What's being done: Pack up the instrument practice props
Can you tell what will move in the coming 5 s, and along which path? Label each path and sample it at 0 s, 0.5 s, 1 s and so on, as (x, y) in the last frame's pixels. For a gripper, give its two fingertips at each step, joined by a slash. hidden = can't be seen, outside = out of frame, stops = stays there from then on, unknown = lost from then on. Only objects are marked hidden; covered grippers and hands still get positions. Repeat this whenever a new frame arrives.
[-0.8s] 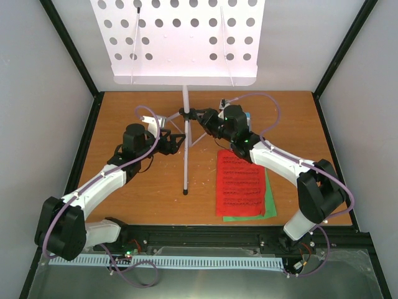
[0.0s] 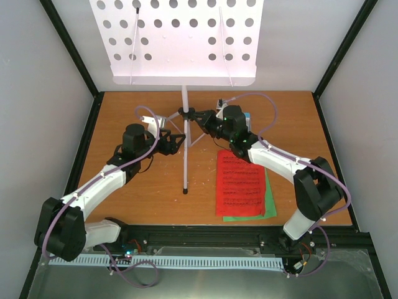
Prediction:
white perforated music stand with tripod legs: (182, 72) (183, 74) (183, 74) (183, 74) (183, 74) (182, 74) (178, 74) (170, 76) (164, 78) (164, 89) (165, 113)
robot's left gripper: (170, 131)/(184, 136) (174, 134)/(187, 138) (178, 134)/(189, 138) (181, 133)/(189, 135) (184, 134)/(188, 135) (189, 134)/(191, 135) (187, 133)/(189, 134) (181, 130)/(183, 131) (179, 132)/(181, 133) (181, 140)/(183, 141) (178, 160)/(180, 159)
robot's right gripper: (192, 114)/(194, 116) (193, 116)/(194, 116) (205, 113)/(215, 108) (203, 94)/(209, 87) (183, 91)/(187, 84) (178, 88)/(180, 83) (177, 89)/(178, 85) (170, 95)/(171, 91) (168, 102)/(169, 99) (169, 109)/(171, 108) (166, 134)/(168, 134)

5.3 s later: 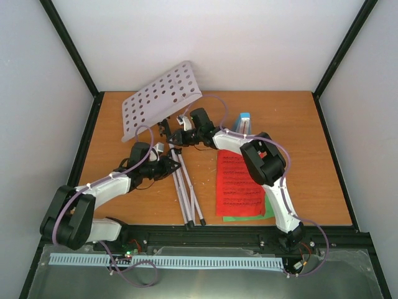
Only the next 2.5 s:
white perforated music stand with tripod legs: (167, 130) (171, 136) (176, 140) stops
robot's left gripper: (177, 165)/(179, 164) (180, 167)/(182, 166) (179, 163)/(180, 161) (170, 140)/(183, 138) (112, 102)/(128, 99) (89, 140)/(107, 132)
robot's right gripper: (166, 142)/(169, 142) (171, 145)/(174, 145) (173, 143)/(181, 140) (170, 126)/(185, 119) (247, 82)/(267, 84) (281, 123)/(305, 128)

